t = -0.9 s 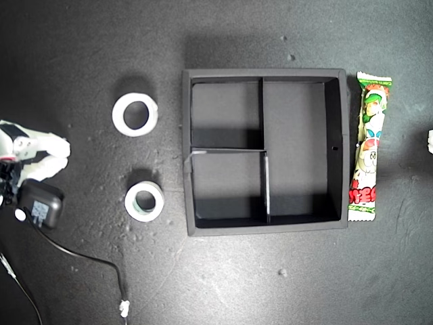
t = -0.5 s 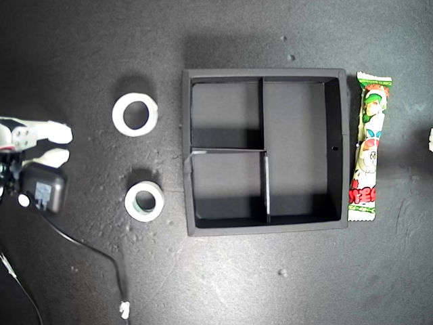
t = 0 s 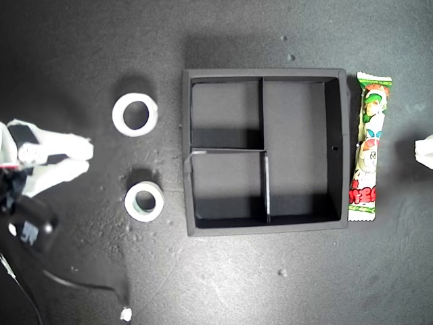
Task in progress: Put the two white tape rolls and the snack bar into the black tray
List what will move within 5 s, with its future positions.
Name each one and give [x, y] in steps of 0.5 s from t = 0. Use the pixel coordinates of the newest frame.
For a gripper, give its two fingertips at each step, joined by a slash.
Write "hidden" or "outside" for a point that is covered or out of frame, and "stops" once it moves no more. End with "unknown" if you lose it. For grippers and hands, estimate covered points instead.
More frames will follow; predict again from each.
white tape roll: [135, 114] [135, 114] [135, 114] [132, 113] [137, 107] [183, 91] [218, 99] [227, 113] [232, 119] [235, 121] [235, 121]
robot's left gripper: [81, 165]/[82, 163] [110, 164]/[115, 145] [113, 137]/[121, 118] [120, 134]/[127, 119] [118, 128]/[120, 123] [166, 106]/[168, 104] [204, 116]/[207, 113] [192, 137]/[209, 115] [199, 136]/[215, 111] [106, 167]/[116, 140] [128, 226]/[140, 204]
robot's right gripper: [414, 154]/[414, 154] [395, 166]/[395, 166] [395, 179]/[395, 179] [396, 178]/[396, 177] [400, 169]/[400, 169] [400, 138]/[400, 138] [423, 155]/[423, 155] [424, 152]/[424, 151] [423, 151]/[423, 151] [395, 157]/[384, 149] [374, 150]/[360, 141]

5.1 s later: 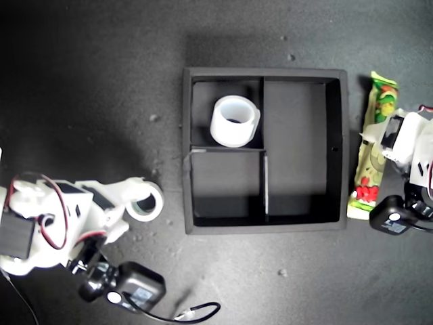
white tape roll: [144, 201] [144, 201] [139, 203] [120, 193] [168, 188] [227, 200] [233, 189] hidden [236, 194] [243, 195] [243, 195]
snack bar in green wrapper: [373, 146] [399, 135] [372, 152] [334, 158] [344, 138] [317, 143] [321, 146] [325, 138] [300, 142] stops
robot's left gripper: [127, 221]/[138, 199] [132, 231]/[142, 212] [131, 227]/[140, 209] [119, 207]/[120, 205] [157, 198]/[159, 196] [214, 209]/[215, 207] [212, 208]/[223, 195] [216, 220]/[234, 200] [103, 180]/[111, 163] [54, 164]/[54, 164] [59, 161]/[60, 161]
robot's right gripper: [375, 145]/[369, 141] [403, 130]/[402, 127] [392, 145]/[392, 142] [332, 163]/[333, 160] [335, 123]/[335, 120] [306, 140]/[305, 139] [311, 142]/[310, 141] [315, 133]/[314, 132] [332, 126]/[315, 114] [399, 155]/[399, 155] outside

